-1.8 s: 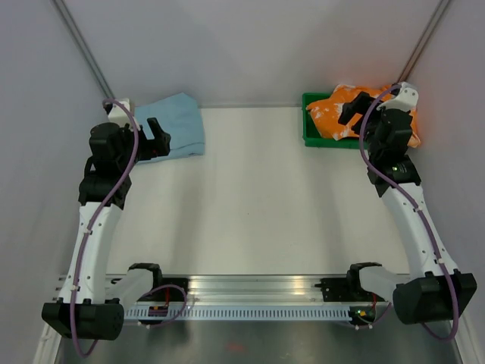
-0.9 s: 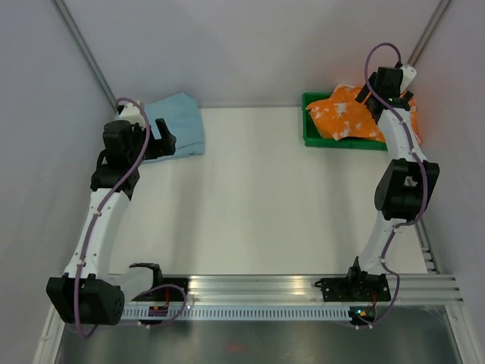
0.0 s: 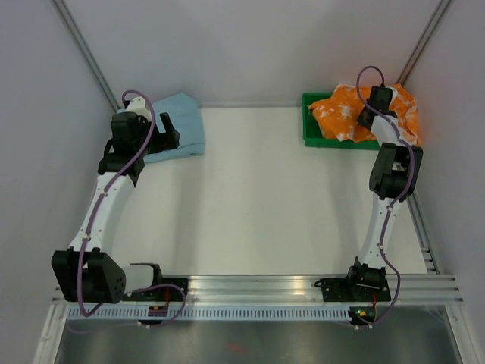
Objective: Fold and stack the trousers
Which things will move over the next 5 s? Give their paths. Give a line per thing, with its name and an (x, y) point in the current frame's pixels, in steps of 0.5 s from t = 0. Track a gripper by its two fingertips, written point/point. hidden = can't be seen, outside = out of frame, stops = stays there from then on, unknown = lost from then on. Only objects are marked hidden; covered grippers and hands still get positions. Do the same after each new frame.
orange tie-dye trousers: (367, 115) (365, 115) (358, 111) (340, 126) (329, 140) (329, 140) (325, 139) (316, 142) (310, 156) (310, 162) (311, 162)
robot's left gripper: (154, 138)/(178, 134) (154, 136)/(178, 132) (155, 123)/(179, 120) (153, 119)/(178, 116) (156, 122)/(180, 119) (159, 126)/(182, 122) (159, 127)/(183, 123) (149, 130)/(174, 124) (124, 135)/(151, 125) (176, 138)/(199, 137) (206, 162)/(225, 163)
robot's right gripper: (365, 123)/(365, 123) (365, 101)/(365, 101) (332, 25)/(332, 25) (239, 164)/(255, 156) (345, 88)/(372, 95) (355, 124)/(373, 135) (344, 104)/(344, 104) (261, 91)/(261, 91) (236, 164)/(256, 154) (352, 124)/(376, 135) (376, 113)/(398, 121)

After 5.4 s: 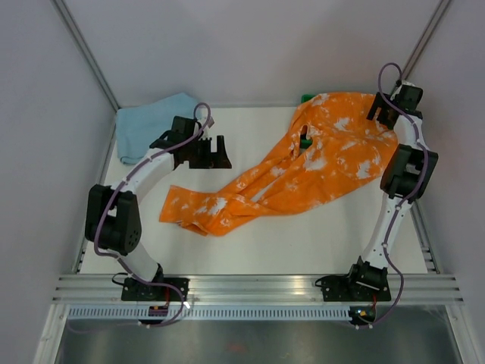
orange tie-dye trousers: (311, 162) (311, 162) (310, 161) (304, 159) (299, 164) (296, 175) (284, 196) (271, 212) (269, 191) (268, 199) (268, 199)
robot's left gripper: (211, 167)/(231, 166) (225, 154)/(244, 154) (224, 157)/(244, 157) (227, 174)/(246, 178) (228, 186)/(245, 191) (241, 197)/(241, 197) (179, 168)/(179, 168) (160, 187)/(160, 187) (160, 163)/(161, 163) (143, 174)/(169, 167) (160, 222)/(179, 207)
robot's right gripper: (369, 117)/(390, 123) (365, 112)/(384, 117) (368, 114)/(368, 114) (350, 80)/(350, 80) (350, 107)/(350, 107) (359, 134)/(359, 134) (370, 180)/(370, 180) (361, 189)/(361, 189) (368, 162)/(368, 162) (355, 150)/(379, 161) (333, 206)/(352, 219)

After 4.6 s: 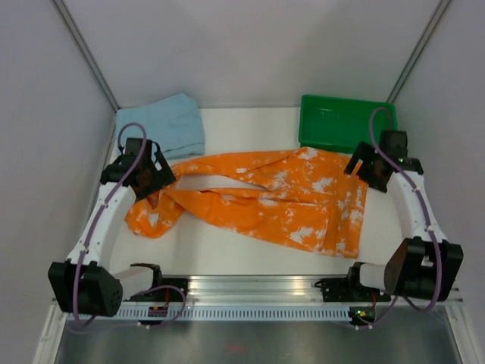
orange tie-dye trousers: (268, 199) (269, 199) (276, 200) (289, 203) (294, 205) (289, 206) (285, 207) (284, 208) (287, 208) (297, 213) (297, 213)
robot's left gripper: (147, 194)/(171, 181) (167, 227)/(184, 211) (159, 210)/(176, 194) (145, 218)/(163, 198) (162, 212)/(162, 211) (133, 189)/(133, 189) (125, 219)/(135, 197) (151, 174)/(164, 163) (161, 191)/(173, 181) (168, 196)/(179, 188) (175, 201)/(187, 193)
robot's right gripper: (346, 171)/(369, 184) (332, 213)/(349, 226) (345, 221)/(345, 221) (384, 213)/(384, 213) (372, 175)/(386, 187) (363, 167)/(377, 179) (356, 169)/(372, 183) (348, 193)/(357, 200) (359, 207)/(359, 207) (384, 209)/(386, 211) (318, 149)/(331, 153)

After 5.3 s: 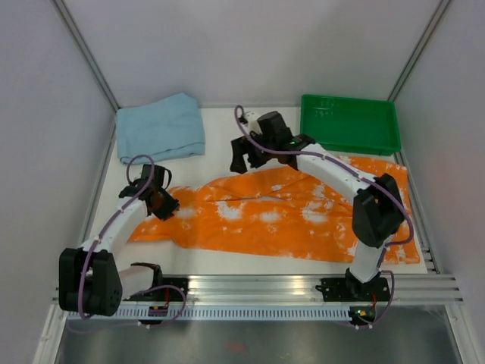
orange tie-dye trousers: (297, 213) (297, 213) (297, 213) (294, 210) (289, 207) (288, 208) (288, 208) (288, 208) (286, 207) (276, 208) (270, 210)
robot's left gripper: (173, 213)/(177, 209) (170, 227)/(170, 227) (165, 233)/(168, 228) (155, 201)/(171, 187) (150, 190)/(167, 172) (168, 184)/(175, 165) (169, 174)/(173, 156) (180, 165)/(182, 151) (170, 141)/(170, 141) (134, 154)/(148, 141) (115, 184)/(130, 164)
robot's right gripper: (232, 169)/(248, 160) (206, 196)/(218, 182) (210, 196)/(210, 196) (195, 157)/(195, 157) (198, 149)/(198, 149) (204, 149)/(204, 149) (208, 163)/(208, 163) (207, 162)/(207, 162) (211, 160)/(211, 160) (193, 157)/(207, 149) (233, 138)/(254, 134)

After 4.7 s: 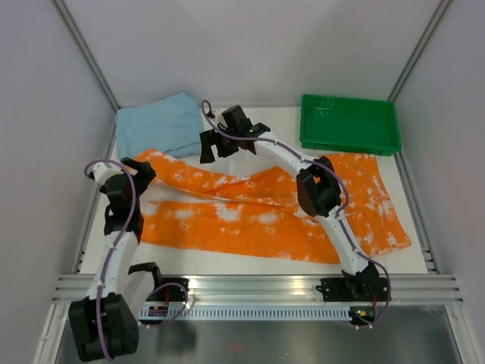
robot's left gripper: (131, 179)/(146, 162) (121, 181)/(137, 162) (141, 179)/(154, 165) (139, 178)/(153, 163) (137, 181)/(152, 165) (153, 207)/(155, 204) (162, 223)/(162, 223) (154, 237)/(154, 237) (147, 215)/(148, 212) (157, 218)/(157, 218) (158, 218)/(158, 218)
robot's right gripper: (202, 161)/(218, 154) (260, 135)/(281, 134) (323, 187)/(323, 187) (341, 181)/(341, 181) (368, 186)/(368, 186) (373, 189)/(373, 189) (378, 188)/(378, 188) (376, 178)/(376, 178) (359, 169)/(359, 169) (335, 162)/(335, 162) (317, 161)/(317, 161)

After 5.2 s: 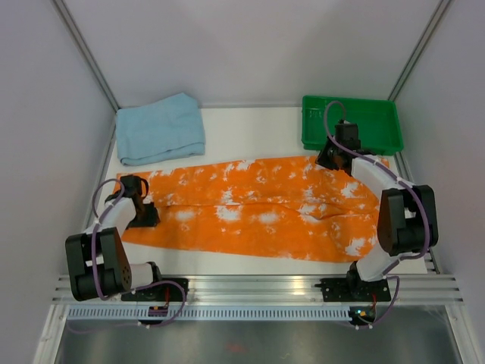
orange tie-dye trousers: (274, 209) (269, 212) (269, 212) (269, 212) (269, 212) (268, 209) (268, 209) (268, 209) (266, 208) stops
robot's left gripper: (157, 222)/(157, 222) (156, 241)/(156, 241) (143, 218)/(143, 217) (142, 179)/(142, 179) (151, 185)/(151, 185) (153, 176)/(153, 176) (148, 163)/(155, 153) (167, 153)/(181, 144) (162, 151)/(178, 141) (152, 140)/(172, 130) (149, 140)/(171, 131)
robot's right gripper: (316, 161)/(316, 161) (259, 162)/(259, 162) (243, 179)/(243, 179) (314, 138)/(315, 139) (340, 182)/(340, 182) (341, 175)/(341, 175) (345, 153)/(365, 166) (353, 218)/(353, 218) (343, 234)/(343, 234) (331, 241)/(331, 241) (316, 203)/(316, 203)

